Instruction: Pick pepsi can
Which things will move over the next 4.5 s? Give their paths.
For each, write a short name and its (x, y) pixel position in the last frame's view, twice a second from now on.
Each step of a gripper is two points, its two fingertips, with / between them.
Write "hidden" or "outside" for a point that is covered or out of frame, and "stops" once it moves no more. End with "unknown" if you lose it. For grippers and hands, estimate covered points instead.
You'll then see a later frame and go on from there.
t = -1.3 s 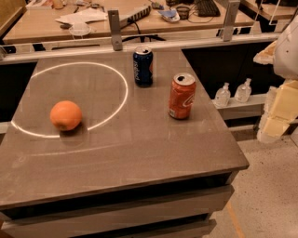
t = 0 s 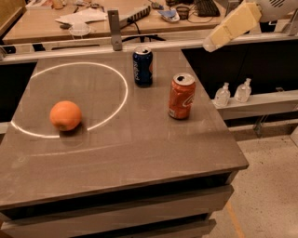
blue pepsi can: (143, 66) (143, 66) (143, 66) (143, 66) (143, 66) (143, 66) (143, 66) (141, 67) (140, 52) (141, 35)
robot gripper: (208, 46)/(244, 6) (195, 39)/(230, 4) (179, 44)/(213, 12) (163, 56)/(195, 27) (146, 67)/(177, 41) (147, 74)/(172, 48) (141, 79)/(156, 53) (133, 78)/(138, 60) (131, 58)/(133, 47) (131, 41)/(133, 31)

